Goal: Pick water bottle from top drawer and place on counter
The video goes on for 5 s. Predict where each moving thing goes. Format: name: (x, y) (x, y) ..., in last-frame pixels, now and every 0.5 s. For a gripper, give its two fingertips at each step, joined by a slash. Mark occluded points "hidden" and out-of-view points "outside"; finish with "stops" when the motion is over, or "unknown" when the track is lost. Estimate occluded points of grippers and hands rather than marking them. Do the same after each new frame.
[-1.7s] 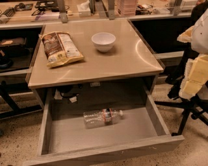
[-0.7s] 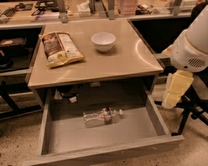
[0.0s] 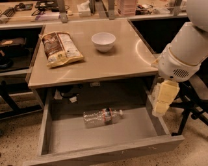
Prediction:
robot gripper: (157, 115)/(151, 65) (146, 118)/(141, 72) (134, 122)/(131, 78) (127, 126)/(125, 84) (116, 130)/(115, 91) (110, 131)/(110, 94) (105, 132)/(105, 97) (104, 133)/(104, 100) (103, 133)/(103, 101) (103, 134)/(103, 103) (102, 131)/(103, 108)

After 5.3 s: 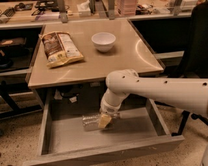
clear plastic water bottle: (101, 120) (101, 120) (104, 120) (108, 122) (117, 120) (130, 106) (144, 89) (148, 72) (145, 58) (144, 57) (143, 56)
robot gripper: (101, 127)/(102, 113) (101, 126)/(103, 115) (104, 127)/(106, 117) (108, 130)/(110, 118) (116, 128)/(118, 116) (129, 114)/(131, 102) (141, 97)/(143, 85) (146, 79)/(147, 68) (143, 65)/(145, 55) (142, 64)/(143, 54) (140, 63)/(142, 53)

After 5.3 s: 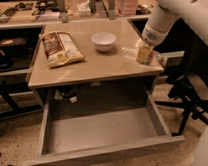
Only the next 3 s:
clear plastic water bottle: (142, 56) (140, 54) (139, 52) (137, 50) stops
robot gripper: (139, 62)/(141, 53) (138, 60)/(139, 51) (137, 57)/(138, 49) (135, 56)/(136, 48) stops

